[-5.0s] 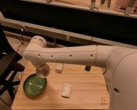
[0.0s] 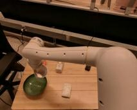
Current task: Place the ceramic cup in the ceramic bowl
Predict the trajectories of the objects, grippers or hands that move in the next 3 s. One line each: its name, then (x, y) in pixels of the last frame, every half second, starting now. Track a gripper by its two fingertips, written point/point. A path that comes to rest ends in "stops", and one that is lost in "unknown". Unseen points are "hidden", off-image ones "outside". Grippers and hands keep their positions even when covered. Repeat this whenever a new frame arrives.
white ceramic cup: (41, 71) (41, 71) (41, 71) (41, 71) (41, 72) (42, 74) (42, 80)
robot's right gripper: (37, 71)/(36, 70) (37, 71)/(36, 70) (37, 71)/(36, 70) (37, 71)/(36, 70) (39, 72)/(35, 69) (43, 77)/(32, 69) (44, 79)/(32, 72)

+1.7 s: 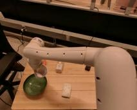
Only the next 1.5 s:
white ceramic cup: (41, 71) (41, 73) (42, 76) (43, 82)
robot's right gripper: (37, 71)/(36, 70) (40, 74)/(33, 70) (44, 78)/(32, 70) (44, 80)/(32, 72)

